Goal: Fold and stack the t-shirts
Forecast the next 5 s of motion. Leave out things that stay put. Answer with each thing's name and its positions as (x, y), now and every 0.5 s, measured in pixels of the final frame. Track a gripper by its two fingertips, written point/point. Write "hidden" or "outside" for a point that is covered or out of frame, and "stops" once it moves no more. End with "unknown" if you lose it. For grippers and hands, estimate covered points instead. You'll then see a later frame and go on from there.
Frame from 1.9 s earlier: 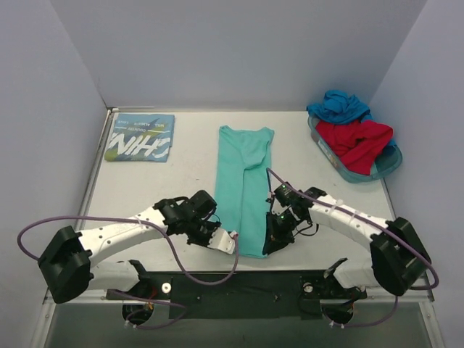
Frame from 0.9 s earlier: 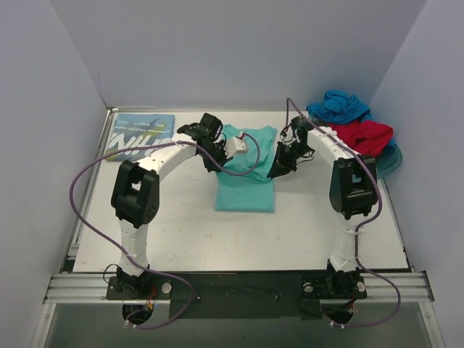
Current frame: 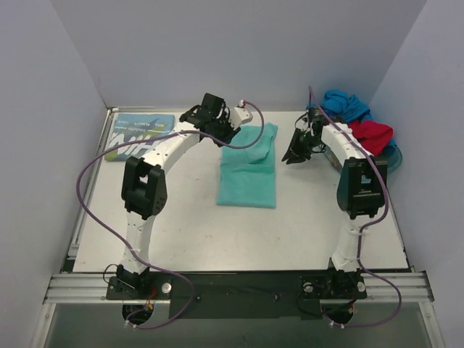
teal t-shirt: (248, 166) (248, 166) (248, 166) (248, 166) (248, 173) (249, 191) (250, 209) (250, 222) (254, 205) (250, 201) (249, 200)
robot's left gripper: (228, 139)/(230, 143) (230, 180)/(230, 180) (224, 175)/(224, 175) (221, 192)/(221, 201) (222, 201)/(220, 211) (222, 202)/(222, 202) (215, 225)/(215, 225) (223, 200)/(223, 200) (227, 188)/(227, 188) (219, 166)/(222, 171) (228, 184)/(228, 184)
robot's right gripper: (282, 161)/(286, 163) (264, 170)/(266, 171) (271, 161)/(273, 163) (269, 185)/(283, 190) (267, 203)/(279, 207) (269, 206)/(271, 207) (274, 240)/(276, 241) (281, 213)/(283, 214) (277, 185)/(282, 189) (285, 163)/(288, 165) (264, 181)/(266, 182)

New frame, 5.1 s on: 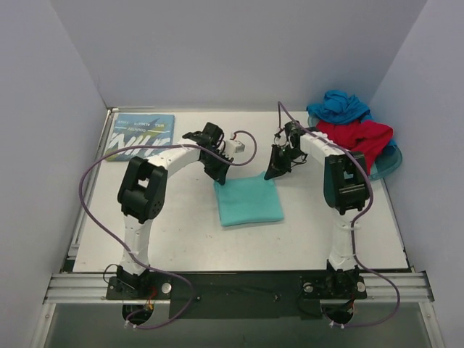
teal t-shirt: (249, 200) (245, 197) (247, 196) (251, 194) (251, 193) (251, 193) (247, 190) (225, 173) (193, 145) (170, 138) (154, 134)
robot's left gripper: (224, 183)/(224, 183) (218, 168)/(221, 170) (233, 212)/(233, 212) (218, 216)/(218, 216) (210, 180)/(222, 183) (220, 188)/(229, 186) (228, 189)/(228, 189) (198, 156)/(198, 156) (171, 137)/(171, 137) (151, 127)/(151, 127) (132, 122)/(132, 122)
robot's right gripper: (264, 178)/(266, 179) (268, 174)/(270, 175) (255, 199)/(257, 200) (272, 216)/(274, 217) (275, 194)/(283, 198) (275, 197)/(285, 201) (281, 191)/(290, 195) (294, 188)/(303, 193) (298, 190)/(308, 195) (301, 190)/(311, 195) (303, 190)/(313, 195)

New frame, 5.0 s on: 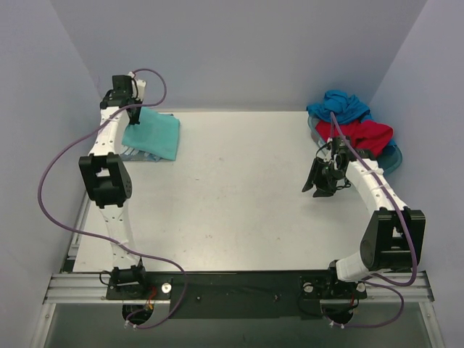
teal t-shirt: (153, 134) (141, 131) (140, 135) (140, 135) (139, 136) (141, 137) (145, 139) stops
robot's left gripper: (131, 122)/(131, 122) (116, 117)/(116, 117) (116, 132)/(122, 133) (126, 124)/(139, 128) (157, 140)/(161, 142) (163, 142)/(163, 142) (165, 143)/(170, 145) (164, 142)/(175, 147) (166, 154)/(166, 154) (165, 149)/(170, 151) (161, 168)/(173, 174)

